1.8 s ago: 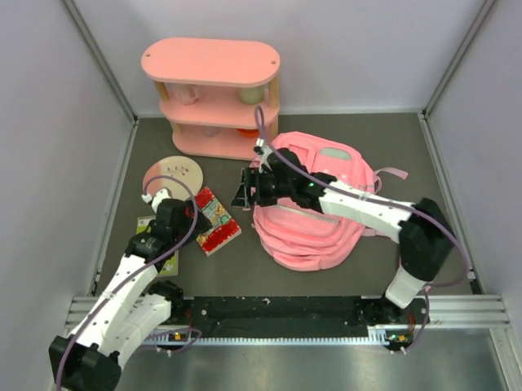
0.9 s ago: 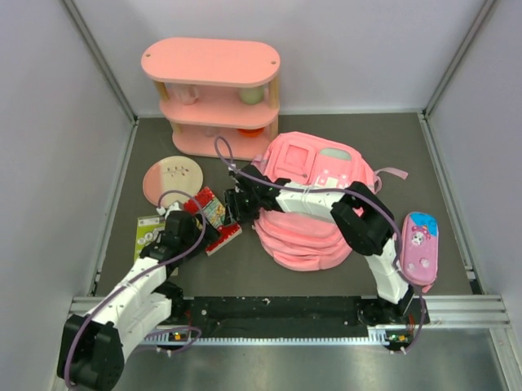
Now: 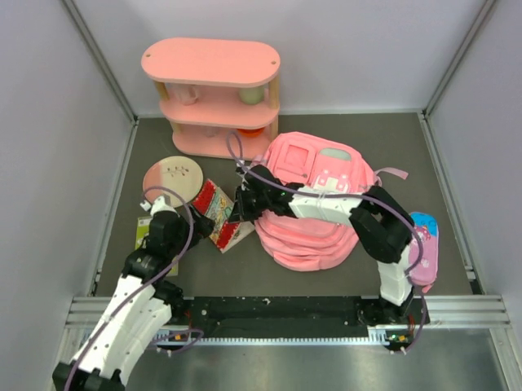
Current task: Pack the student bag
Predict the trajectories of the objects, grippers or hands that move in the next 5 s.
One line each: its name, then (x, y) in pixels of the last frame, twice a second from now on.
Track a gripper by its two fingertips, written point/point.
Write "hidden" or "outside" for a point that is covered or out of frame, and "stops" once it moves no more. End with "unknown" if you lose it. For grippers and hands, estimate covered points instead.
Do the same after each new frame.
red picture book: (220, 216) (229, 195) (248, 207) (259, 203) (261, 203) (258, 207) (251, 200) (250, 193) (249, 188) (252, 191) (255, 197)
robot's left gripper: (192, 236)/(212, 222) (184, 215)/(204, 203) (226, 197)/(235, 191) (241, 192)/(247, 187) (249, 196)/(254, 192) (248, 194)/(250, 193) (235, 188)/(237, 187) (236, 180)/(238, 179) (236, 176)/(237, 175) (234, 178)/(238, 175) (244, 182)/(246, 181)
robot's right gripper: (229, 222)/(229, 222) (238, 204)/(238, 204) (259, 215)/(259, 215) (268, 214)/(268, 214) (269, 212)/(269, 212) (276, 219)/(282, 220) (297, 223)/(309, 229) (263, 223)/(270, 234) (257, 208)/(257, 220) (261, 207)/(261, 209) (270, 212)/(270, 213)

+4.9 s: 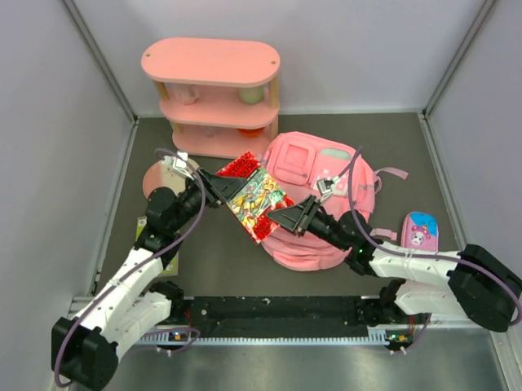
red picture book: (255, 197) (256, 195) (257, 195) (268, 194) (313, 199) (364, 211) (370, 221) stops
pink backpack: (313, 201) (313, 201) (313, 201) (313, 201) (313, 201) (313, 201) (313, 201) (308, 203) (296, 211) (291, 213) (291, 213)
robot's left gripper: (240, 182)/(245, 179) (245, 183)/(246, 183) (247, 180)/(248, 178) (246, 181)/(247, 180) (236, 203)/(254, 197) (251, 213)/(272, 209) (256, 192)/(275, 186) (264, 194)/(266, 194) (240, 216)/(252, 205) (247, 228)/(270, 230) (277, 252)/(292, 273)
robot's right gripper: (267, 213)/(268, 214) (277, 212)/(279, 216) (263, 217)/(266, 223) (266, 210)/(267, 211) (333, 201)/(335, 202) (365, 225)/(367, 227) (370, 235)/(372, 237) stops

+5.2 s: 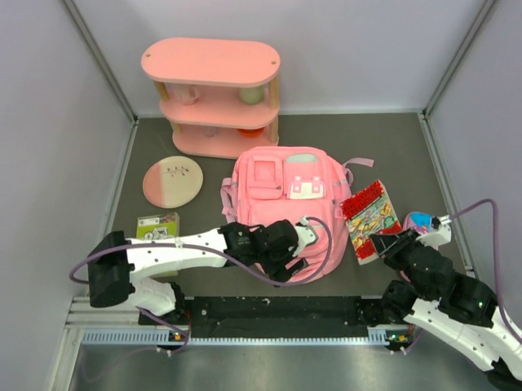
red picture book: (372, 222) (372, 222) (374, 222) (376, 227) (355, 242) (324, 229) (308, 217) (302, 206) (298, 196) (297, 190) (296, 191)
pink backpack: (291, 213) (291, 213) (292, 213) (295, 210) stops
robot's left gripper: (274, 256)/(287, 278) (276, 260)/(282, 272) (280, 260)/(280, 260) (281, 203)/(281, 203) (283, 176)/(283, 176) (287, 184)/(287, 184) (287, 188)/(287, 188) (283, 189)/(283, 189) (281, 191)/(281, 191) stops
robot's right gripper: (373, 235)/(375, 237) (373, 235)/(376, 237) (373, 235)/(376, 237) (385, 237)/(387, 238) (363, 254)/(365, 255) (324, 243)/(325, 245) (310, 221)/(310, 223) (291, 195)/(292, 202) (293, 202)/(296, 215) (291, 205)/(292, 206) (287, 199)/(290, 213)

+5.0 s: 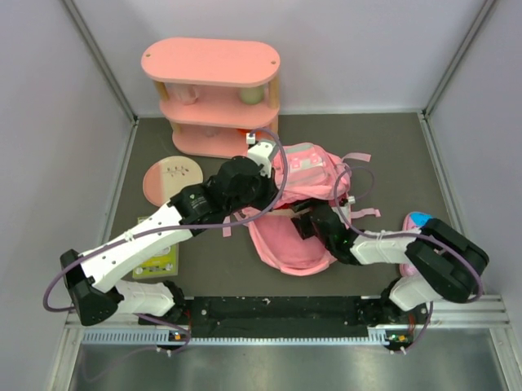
red picture book: (296, 191) (299, 194) (307, 200) (307, 200) hidden hidden hidden hidden hidden hidden hidden
robot's left gripper: (279, 193)/(279, 193) (279, 197)/(279, 197) (274, 200)/(274, 200) (270, 203)/(270, 203) (267, 212)/(267, 212) (267, 212)/(267, 212) (266, 215)/(266, 215) (261, 216)/(276, 219) (219, 202)/(247, 202) (133, 225)/(156, 205) (126, 242)/(143, 218)
robot's right gripper: (288, 201)/(293, 217) (290, 223)/(302, 234) (298, 241)/(309, 239) (333, 231)/(340, 235) (374, 219)/(390, 234) (375, 199)/(396, 219) (337, 196)/(352, 213) (344, 170)/(364, 184) (321, 166)/(342, 172) (234, 231)/(257, 226) (210, 244)/(233, 238)

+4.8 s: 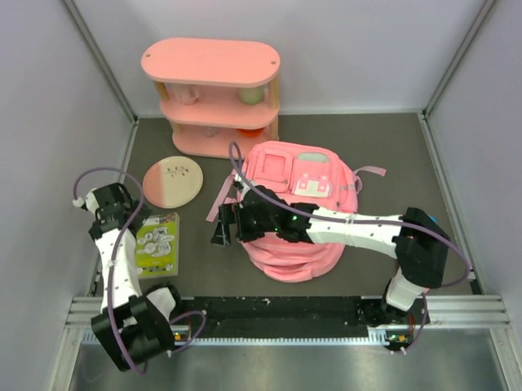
green picture book: (157, 246) (157, 246) (175, 242) (193, 240) (197, 240) (198, 240) (199, 240) (200, 237) (206, 226) (211, 215) (228, 209)
robot's left gripper: (126, 240)/(143, 216) (129, 241)/(146, 219) (151, 240)/(164, 221) (174, 245)/(186, 228) (174, 245)/(186, 228) (176, 244)/(187, 227) (176, 241)/(187, 225) (175, 240)/(186, 224) (175, 240)/(186, 224) (156, 209)/(174, 192) (193, 182)/(208, 178)
robot's right gripper: (212, 242)/(235, 236) (209, 246)/(232, 241) (202, 246)/(225, 242) (196, 243)/(218, 239) (201, 233)/(223, 226) (203, 238)/(219, 233) (207, 240)/(217, 237) (208, 240)/(215, 239) (207, 239)/(208, 239) (219, 232)/(220, 232) (260, 198)/(261, 198)

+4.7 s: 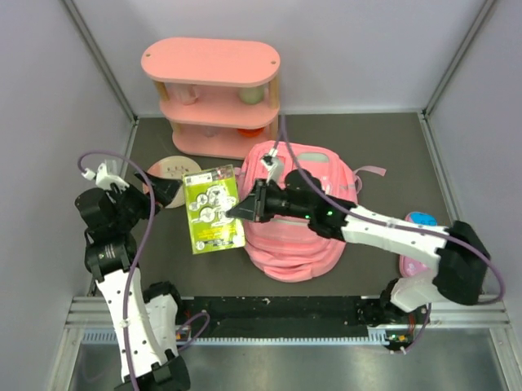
green picture book: (214, 209) (242, 208) (271, 206) (271, 216) (269, 211) (267, 196) (271, 194) (275, 196) (310, 201) (353, 206) (364, 211)
robot's left gripper: (163, 193)/(180, 180) (219, 180)/(232, 184) (249, 186)/(257, 193) (265, 192)/(268, 196) (260, 189)/(263, 190) (252, 175)/(255, 174) (254, 175)/(255, 174) (259, 179)/(259, 177) (252, 186)/(264, 180) (270, 245)/(288, 263) (269, 251)/(282, 269)
robot's right gripper: (230, 213)/(230, 213) (278, 204)/(279, 204) (288, 211)/(288, 211) (286, 221)/(286, 220) (298, 202)/(318, 200) (296, 230)/(307, 236) (288, 215)/(293, 221) (285, 206)/(286, 210) (314, 208)/(316, 210) (365, 215)/(369, 218) (367, 220)/(371, 223)

